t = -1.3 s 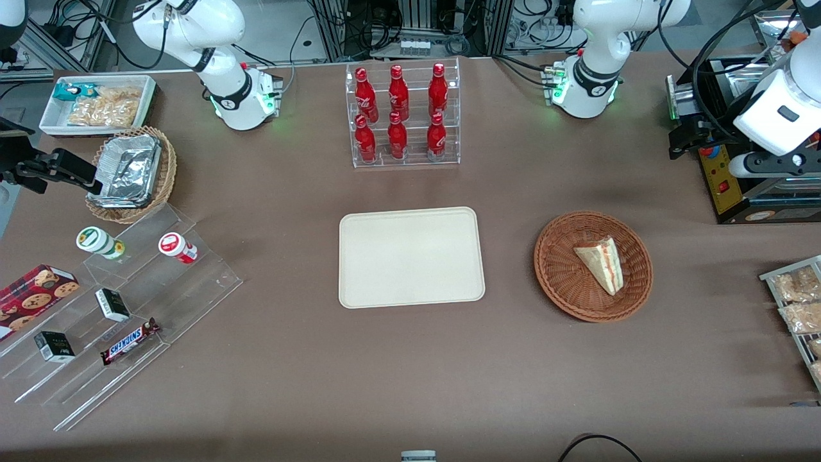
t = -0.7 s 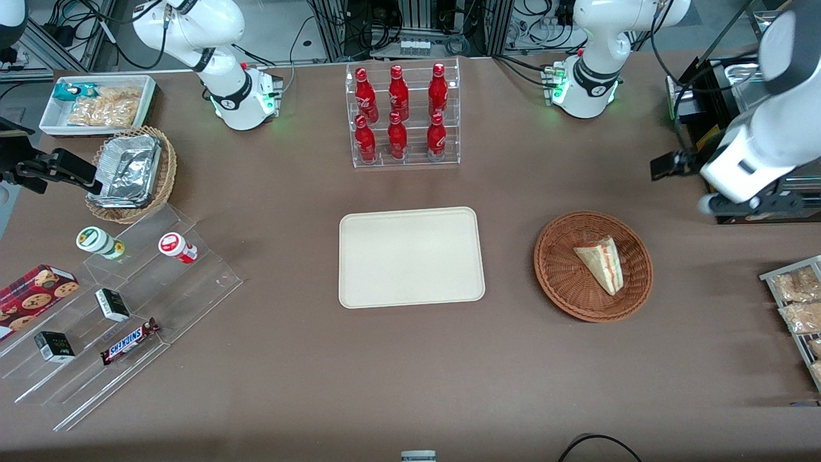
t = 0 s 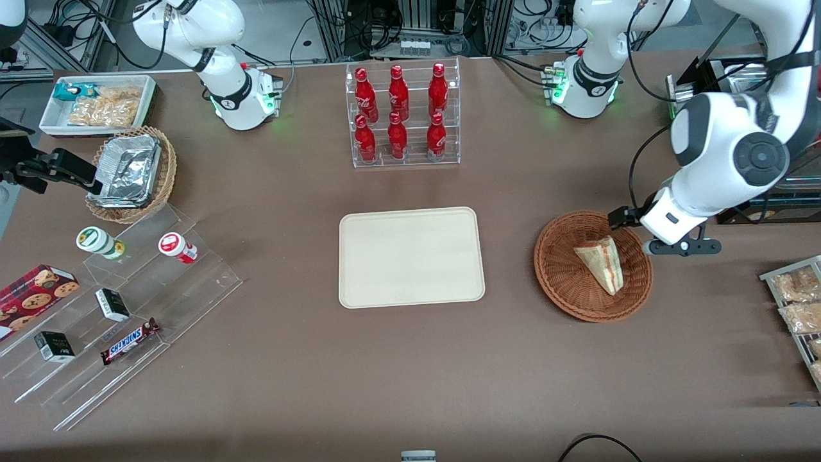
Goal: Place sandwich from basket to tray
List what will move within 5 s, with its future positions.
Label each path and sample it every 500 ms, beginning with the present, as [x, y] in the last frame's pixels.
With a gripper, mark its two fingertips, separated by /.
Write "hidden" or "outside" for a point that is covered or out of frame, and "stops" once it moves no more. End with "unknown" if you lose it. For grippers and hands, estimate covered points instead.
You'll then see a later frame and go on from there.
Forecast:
wrapped triangular sandwich: [602, 263] [602, 264] [602, 264] [602, 266] [600, 264] [555, 263] [481, 265] [438, 262] [417, 260] stops
gripper: [615, 227]/[655, 226] [607, 245]/[638, 229] [599, 258]/[624, 237] [592, 261]/[610, 245] [599, 255]/[605, 251] [560, 239]/[566, 239] [481, 241]/[487, 241] [428, 236]/[433, 235] [413, 244]/[418, 243] [399, 247]/[424, 243] [437, 252]/[474, 240]

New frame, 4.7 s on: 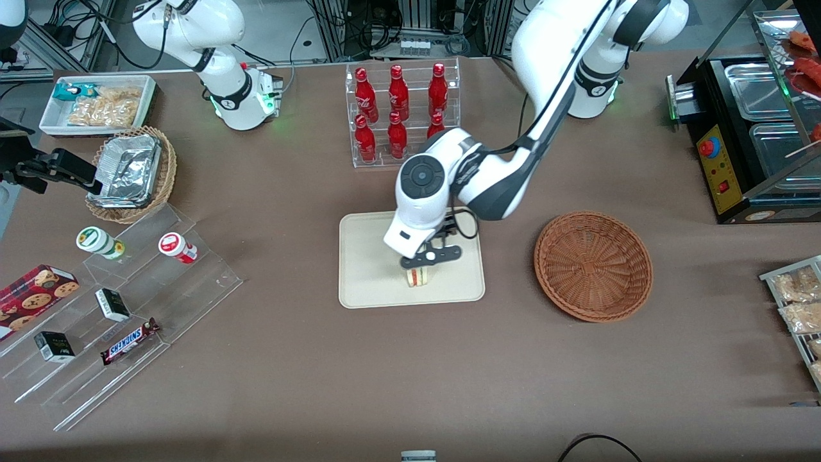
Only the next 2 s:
gripper: [404, 246]/[439, 239] [469, 266]/[506, 251] [537, 257]/[578, 248] [593, 223]/[639, 219] [637, 199]/[686, 201]

